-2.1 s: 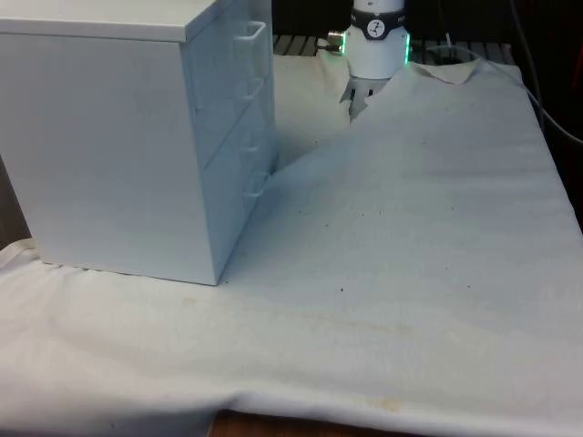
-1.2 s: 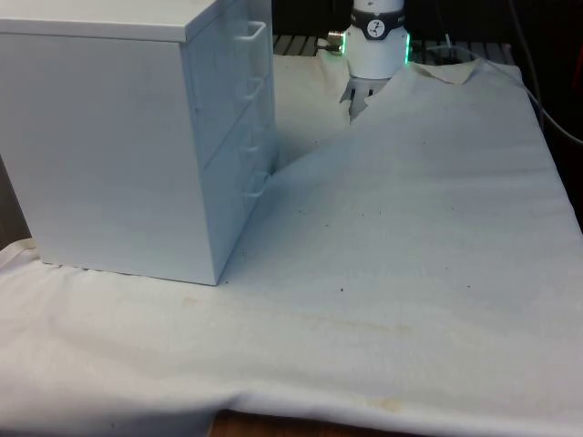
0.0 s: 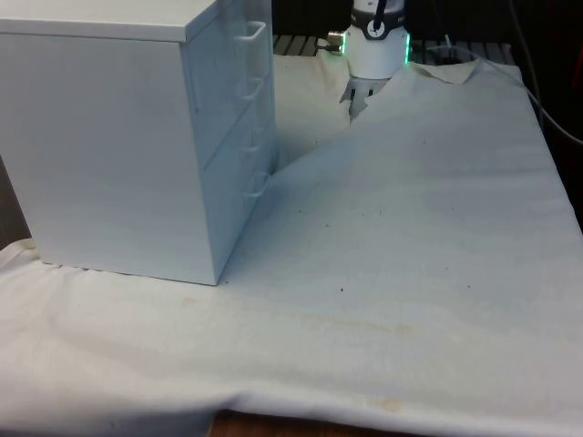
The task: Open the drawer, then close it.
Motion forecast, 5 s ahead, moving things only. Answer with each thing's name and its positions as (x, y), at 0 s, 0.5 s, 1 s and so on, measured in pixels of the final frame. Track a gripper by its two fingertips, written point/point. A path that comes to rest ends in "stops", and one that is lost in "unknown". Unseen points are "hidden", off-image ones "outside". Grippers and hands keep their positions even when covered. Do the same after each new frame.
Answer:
black robot gripper: (305, 0)/(375, 29) (292, 11)/(361, 42) (279, 22)/(346, 56) (264, 25)/(329, 64) (256, 28)/(319, 69) (248, 31)/(309, 75) (243, 29)/(302, 75) (239, 27)/(295, 75) (238, 27)/(294, 75) (243, 33)/(294, 77) (249, 39)/(278, 71)

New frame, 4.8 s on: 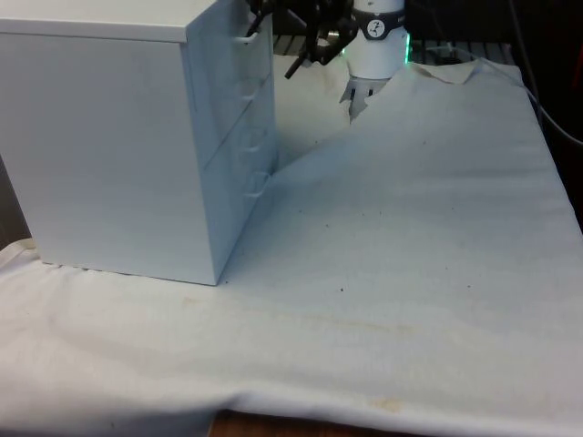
white drawer with handle: (148, 40) (148, 40) (148, 40) (148, 40) (158, 40) (173, 41) (199, 42) (236, 44) (271, 49) (284, 54) (284, 58)
black robot gripper: (248, 36)/(287, 77) (251, 43)/(265, 60) (252, 46)/(255, 54) (252, 45)/(255, 53) (260, 44)/(263, 53) (275, 44)/(278, 53) (301, 46)/(304, 54) (337, 50)/(339, 58) (371, 57)/(373, 66) (383, 60)/(389, 70) (383, 61)/(393, 72)

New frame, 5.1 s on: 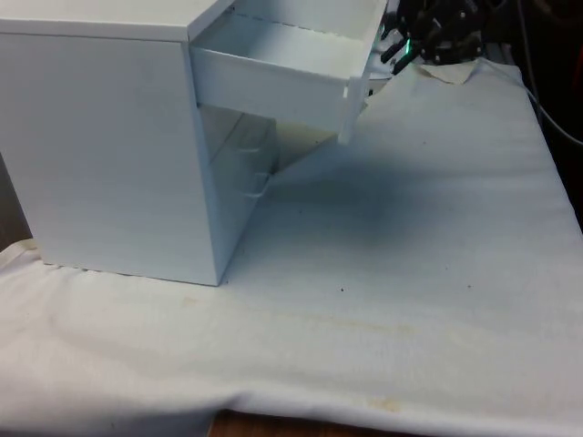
white drawer with handle: (284, 58) (282, 67) (281, 71) (281, 71) (281, 71) (281, 71) (279, 70) (273, 65) (264, 56) (246, 50) (226, 46)
black robot gripper: (383, 61)/(394, 73) (373, 40)/(414, 83) (379, 41)/(425, 92) (395, 65)/(430, 105) (407, 84)/(423, 103) (399, 97)/(404, 103) (383, 101)/(388, 107) (375, 89)/(379, 96) (369, 70)/(373, 77) (347, 62)/(352, 69) (322, 57)/(327, 64)

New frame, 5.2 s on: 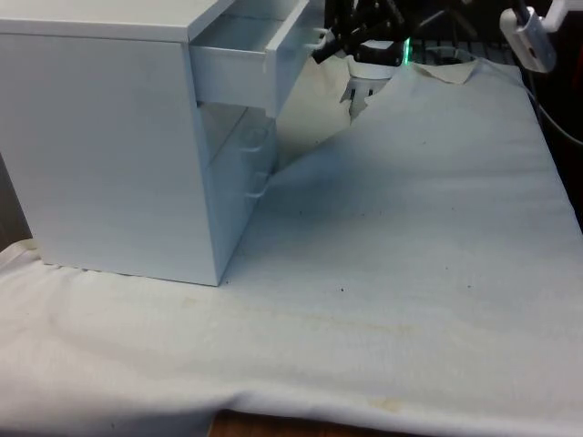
white drawer with handle: (218, 44) (196, 42) (174, 41) (153, 40) stops
black robot gripper: (312, 55)/(317, 62) (292, 50)/(296, 57) (271, 48)/(276, 54) (253, 46)/(258, 53) (256, 47)/(261, 54) (278, 54)/(282, 61) (300, 64)/(305, 70) (322, 74)/(327, 79) (333, 80)/(338, 85) (336, 79)/(353, 93) (336, 76)/(367, 101)

